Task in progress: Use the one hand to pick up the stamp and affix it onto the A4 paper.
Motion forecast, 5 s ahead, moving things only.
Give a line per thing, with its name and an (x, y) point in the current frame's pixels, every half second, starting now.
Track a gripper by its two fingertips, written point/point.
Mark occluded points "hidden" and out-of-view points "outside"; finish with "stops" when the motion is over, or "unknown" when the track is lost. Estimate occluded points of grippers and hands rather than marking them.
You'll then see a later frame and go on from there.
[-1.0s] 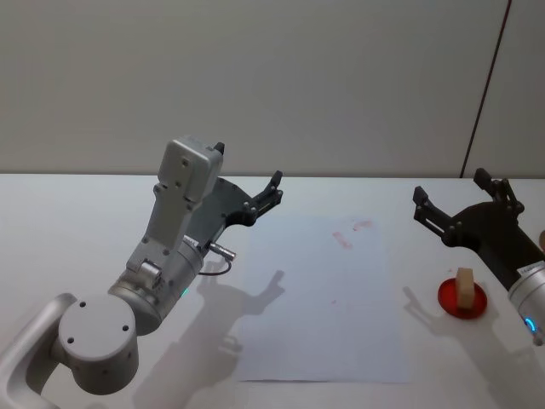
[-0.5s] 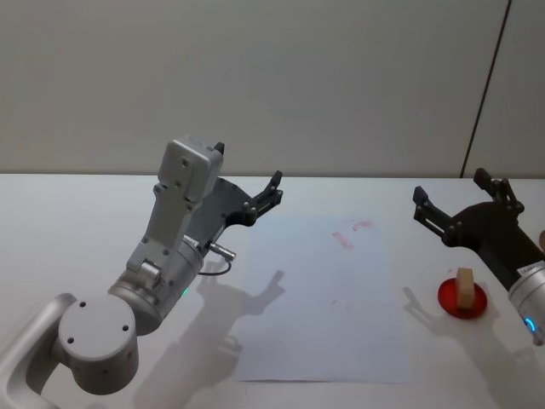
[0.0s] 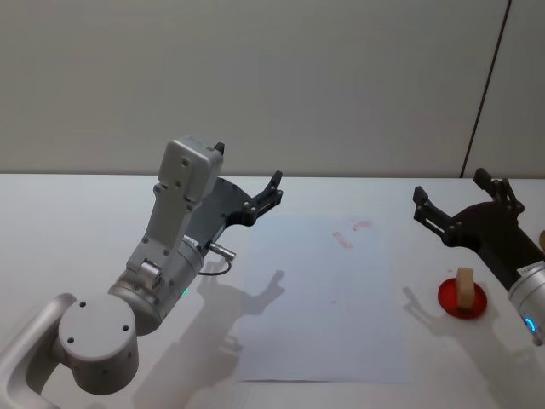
robot's right gripper: (416, 196)/(473, 178) (416, 196)/(473, 178) (417, 196)/(473, 178) (427, 204)/(484, 187) (428, 230)/(483, 214) (436, 249)/(491, 234) (438, 262)/(493, 248) (446, 279)/(503, 267) (446, 289)/(502, 278) (438, 290)/(492, 277) (434, 286)/(475, 273)

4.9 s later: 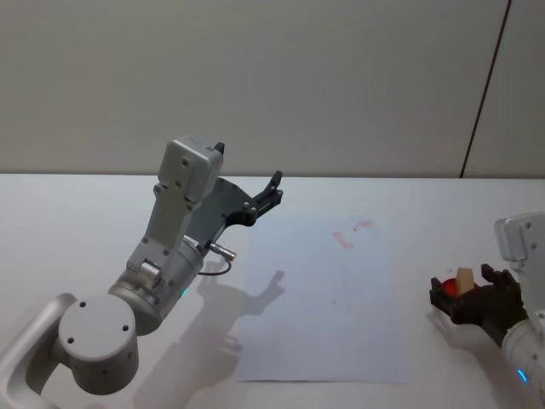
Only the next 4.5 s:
wooden stamp block: (465, 288) (461, 287) (459, 286) (451, 276) (420, 237) (387, 245) (355, 266) (337, 285) (335, 292) (337, 287)
robot's right gripper: (433, 287)/(478, 273) (442, 282)/(463, 275) (446, 281)/(458, 277) (441, 275)/(453, 271) (412, 231)/(423, 226) (364, 219)/(374, 214) (341, 256)/(350, 250) (327, 284)/(335, 278) (327, 294)/(335, 288) (328, 289)/(337, 282)

